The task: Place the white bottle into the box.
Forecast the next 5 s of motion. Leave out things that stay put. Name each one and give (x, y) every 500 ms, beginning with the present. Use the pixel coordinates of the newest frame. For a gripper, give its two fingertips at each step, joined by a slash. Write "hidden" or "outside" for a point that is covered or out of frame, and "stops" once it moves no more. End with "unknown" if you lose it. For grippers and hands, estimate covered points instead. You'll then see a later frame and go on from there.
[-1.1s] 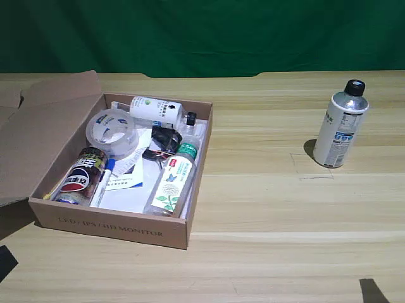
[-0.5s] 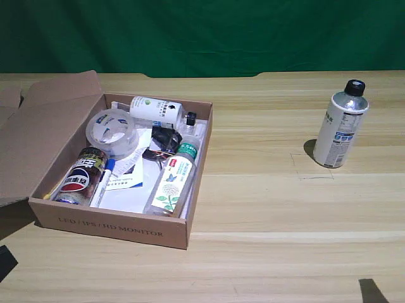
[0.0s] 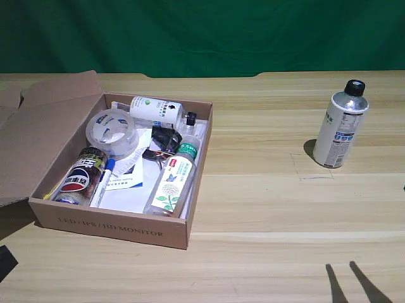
white spray bottle with black cap: (340, 126) (340, 126) (340, 126) (340, 126) (341, 125) (342, 124) (346, 122) (313, 105) (237, 80) (137, 128) (120, 161)
right gripper: outside (366, 140)/(404, 139) (356, 130)/(403, 130) (341, 119)/(387, 120) (328, 114)/(369, 115) (323, 123)/(360, 126) (323, 127)/(356, 130) (290, 117)/(319, 116) (213, 105)/(239, 96) (120, 155)/(143, 140) (106, 182)/(130, 161)

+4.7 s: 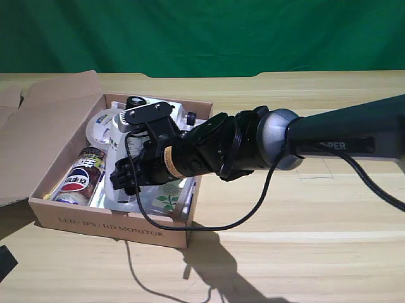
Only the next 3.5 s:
white spray bottle with black cap: (127, 155) (114, 166) (109, 174) stops
right gripper: (112, 179)/(134, 162) (100, 184)/(127, 161) (84, 97)/(111, 82) outside outside outside outside outside

